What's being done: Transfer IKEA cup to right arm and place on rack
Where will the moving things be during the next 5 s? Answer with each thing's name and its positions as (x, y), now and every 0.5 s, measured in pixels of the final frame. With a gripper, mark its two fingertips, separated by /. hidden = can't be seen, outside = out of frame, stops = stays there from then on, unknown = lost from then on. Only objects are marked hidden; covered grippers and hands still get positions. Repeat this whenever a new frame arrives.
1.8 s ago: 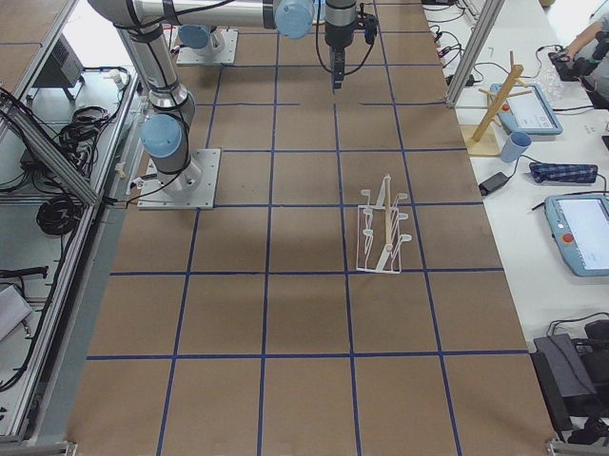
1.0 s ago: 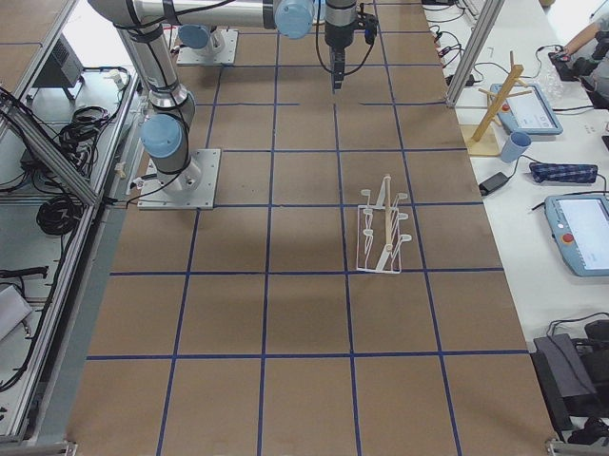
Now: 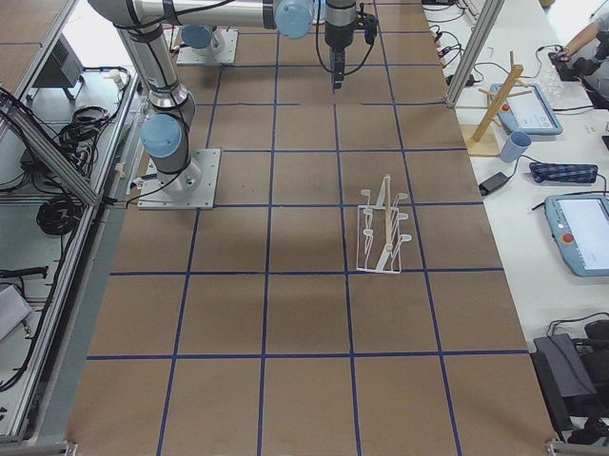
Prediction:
robot's left gripper: outside outside outside outside outside outside outside outside/(318, 2) (324, 2)/(318, 4) stops

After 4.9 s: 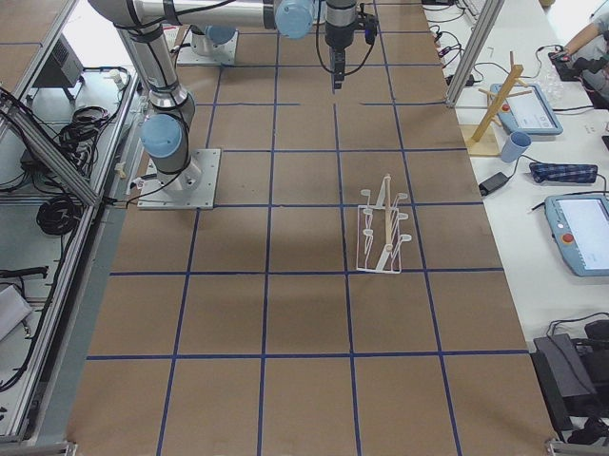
robot's left gripper: (321, 4)/(321, 5) outside outside outside outside outside (340, 1)/(340, 0) (340, 4)/(340, 3) (341, 2)/(341, 1) (338, 6)/(339, 5) (338, 6)/(339, 5)
robot's right gripper: (336, 69)/(338, 89) (336, 69)/(338, 89) (336, 69)/(338, 89) (336, 69)/(338, 88) (338, 69)/(339, 89) (344, 61)/(340, 88) (354, 16)/(347, 49) outside/(354, 13) outside/(351, 20) stops

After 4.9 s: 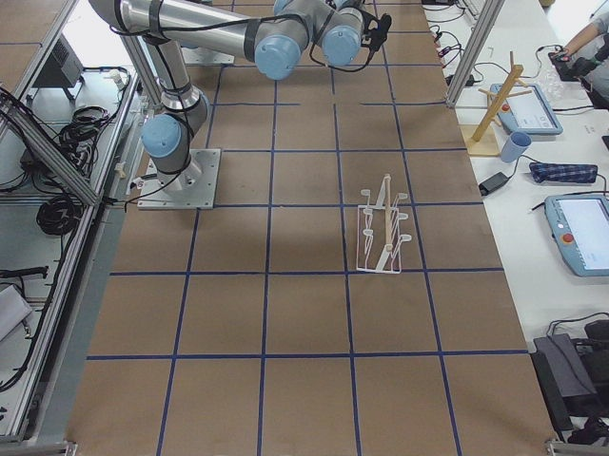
light blue cup: hidden hidden hidden hidden hidden hidden hidden hidden (365, 160) (367, 179) (366, 187)
robot's left gripper: (338, 6)/(338, 6) (339, 7)/(339, 6) (339, 8)/(340, 7) (339, 8)/(340, 7) (335, 15)/outside (337, 13)/outside (326, 6)/outside outside outside outside outside/(316, 4)
robot's right gripper: outside/(351, 19) outside/(348, 18) outside/(349, 16) outside/(351, 13) outside/(354, 13) outside/(358, 18) (372, 47)/(366, 68) (373, 112)/(372, 129) (383, 145)/(385, 160) (381, 165)/(382, 180) (380, 174)/(381, 189)

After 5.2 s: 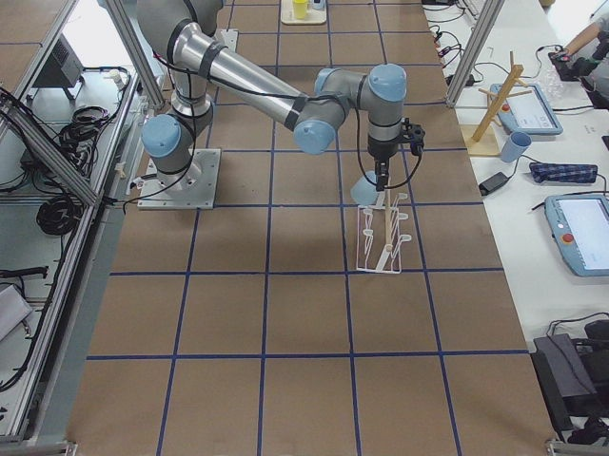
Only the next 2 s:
robot's right gripper: (380, 176)/(381, 191) (381, 173)/(382, 194) (376, 154)/(378, 177) (344, 105)/(343, 129) (333, 62)/(332, 83)

